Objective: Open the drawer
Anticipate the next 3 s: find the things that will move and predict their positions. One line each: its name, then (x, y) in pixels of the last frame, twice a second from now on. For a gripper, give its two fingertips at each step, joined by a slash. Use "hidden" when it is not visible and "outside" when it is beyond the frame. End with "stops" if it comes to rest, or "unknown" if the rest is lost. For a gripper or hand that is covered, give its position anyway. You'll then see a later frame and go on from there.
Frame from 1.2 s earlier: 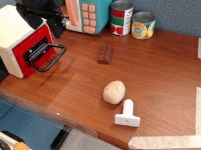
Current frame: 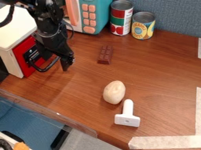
wooden drawer with red front: (19, 44) (21, 45) (22, 46) (28, 49) (38, 55) (46, 59) (50, 61)
yellow toy corn: hidden hidden hidden hidden (43, 48) (51, 51) (53, 52)
blue cloth: hidden hidden hidden hidden (34, 46) (42, 49) (45, 50)
black robot gripper: (47, 60)/(65, 70) (50, 63)/(63, 71) (54, 67)/(61, 71) (64, 72)/(68, 75) (78, 79)/(83, 82) (84, 81)/(93, 85) (83, 78)/(99, 84)

